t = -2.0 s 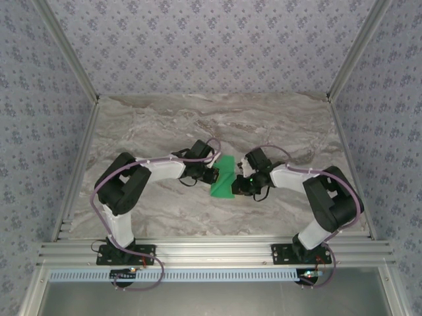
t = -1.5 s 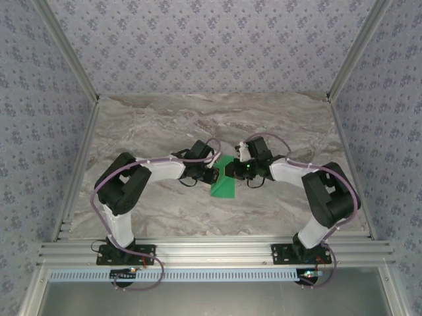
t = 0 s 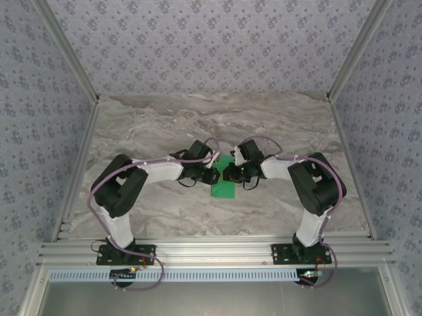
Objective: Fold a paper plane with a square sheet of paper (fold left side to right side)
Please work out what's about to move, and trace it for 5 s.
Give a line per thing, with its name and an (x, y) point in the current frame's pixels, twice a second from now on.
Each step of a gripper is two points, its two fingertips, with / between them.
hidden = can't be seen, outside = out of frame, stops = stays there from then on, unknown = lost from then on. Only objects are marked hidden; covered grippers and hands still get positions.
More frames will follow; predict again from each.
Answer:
robot's left gripper: (214, 178)/(217, 179) (214, 180)/(217, 181) (218, 191)/(221, 192) (217, 192)/(221, 193) (216, 193)/(220, 194) (215, 194)/(218, 195) (208, 200)/(210, 200) (214, 191)/(216, 191) stops
robot's right gripper: (223, 179)/(224, 179) (223, 179)/(224, 179) (223, 179)/(224, 179) (223, 179)/(224, 179) (223, 179)/(224, 179) (223, 179)/(224, 179) (223, 179)/(224, 179) (223, 179)/(225, 179) (224, 176)/(225, 176) (220, 187)/(220, 187) (220, 188)/(221, 188)

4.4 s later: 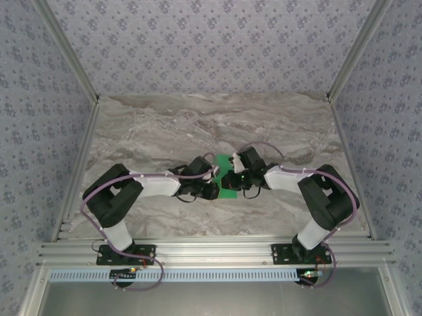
robot's left gripper: (215, 194)/(217, 194) (215, 194)/(217, 194) (215, 193)/(217, 194) (216, 192)/(217, 193) (216, 192)/(218, 192) (216, 192)/(218, 192) (219, 191)/(221, 191) (223, 189)/(225, 189) (215, 195)/(216, 196) (202, 188)/(208, 188) (213, 177)/(220, 177)
robot's right gripper: (221, 186)/(222, 186) (220, 188)/(220, 188) (224, 184)/(225, 184) (231, 178)/(231, 178) (242, 168)/(243, 168) (228, 177)/(229, 177) (229, 179)/(230, 179) (229, 179)/(230, 180) (229, 180)/(230, 180) (226, 172)/(234, 173) (235, 176)/(248, 176)

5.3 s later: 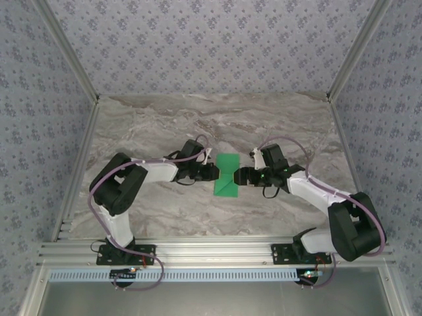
green paper sheet: (227, 175) (226, 174) (226, 174) (218, 159) (210, 145) (205, 145) (198, 156) (197, 173) (205, 176) (211, 178) (211, 178)
robot's left gripper: (217, 176)/(219, 176) (215, 175)/(216, 175) (208, 173)/(214, 172) (193, 154)/(202, 153) (203, 154)/(208, 156) (203, 155)/(203, 155) (189, 170)/(189, 170) (201, 181)/(201, 181) (211, 184)/(212, 184) (219, 181)/(231, 183) (194, 174)/(209, 171)
robot's right gripper: (235, 178)/(249, 179) (226, 177)/(239, 180) (223, 173)/(225, 174) (227, 149)/(228, 149) (211, 151)/(211, 150) (218, 149)/(222, 147) (269, 151)/(293, 154) (284, 157)/(311, 162) (284, 162)/(310, 166) (273, 167)/(297, 170) (240, 176)/(256, 177)

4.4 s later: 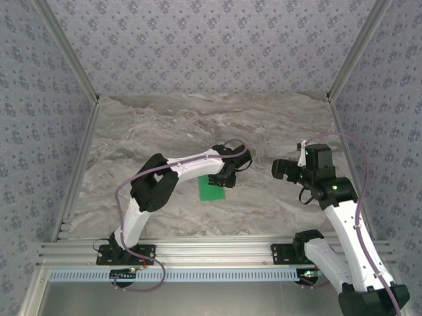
robot's left gripper: (215, 183)/(225, 184) (201, 170)/(217, 167) (199, 181)/(211, 175) (207, 178)/(211, 175) (207, 178)/(210, 176) (203, 178)/(207, 175) (196, 174)/(202, 170) (207, 165)/(212, 163) (212, 167)/(215, 165) stops
robot's right gripper: (277, 166)/(302, 169) (249, 173)/(265, 175) (222, 184)/(239, 178) (213, 212)/(226, 191) (206, 204)/(216, 185) (207, 192)/(209, 188) (209, 194)/(209, 193) (209, 197)/(209, 197) (210, 191)/(211, 191) (214, 188)/(214, 188) (214, 187)/(215, 186)

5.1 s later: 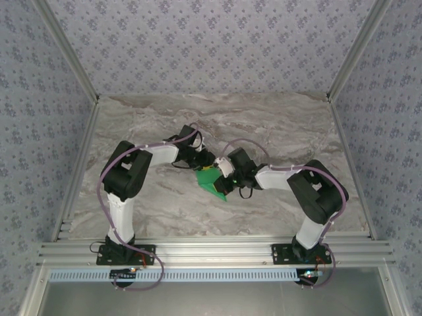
robot's left gripper: (212, 167)/(216, 165) (212, 167)/(216, 165) (212, 167)/(216, 165) (212, 167)/(216, 165) (213, 167)/(216, 165) (212, 166)/(216, 164) (200, 165)/(203, 163) (206, 181)/(208, 180) (205, 184)/(206, 184) stops
robot's right gripper: (214, 186)/(215, 186) (215, 186)/(216, 186) (216, 187)/(216, 186) (216, 186)/(216, 186) (216, 186)/(217, 186) (215, 187)/(215, 187) (214, 187)/(214, 187) (213, 187)/(213, 187) (213, 187)/(213, 187) (211, 188)/(213, 187) (213, 181)/(220, 178)

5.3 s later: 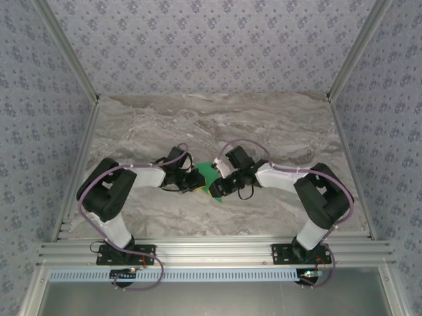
robot's left gripper: (204, 186)/(205, 186) (204, 186)/(205, 186) (204, 186)/(205, 186) (204, 187)/(206, 186) (204, 187)/(206, 186) (204, 186)/(206, 186) (211, 191)/(212, 191) (214, 197)/(215, 196) (211, 193)/(212, 193) (201, 186)/(202, 186) (188, 180)/(189, 179)
robot's right gripper: (209, 194)/(213, 192) (209, 199)/(213, 198) (212, 200)/(215, 199) (220, 204)/(221, 204) (220, 199)/(221, 199) (218, 199)/(218, 199) (219, 199)/(219, 199) stops

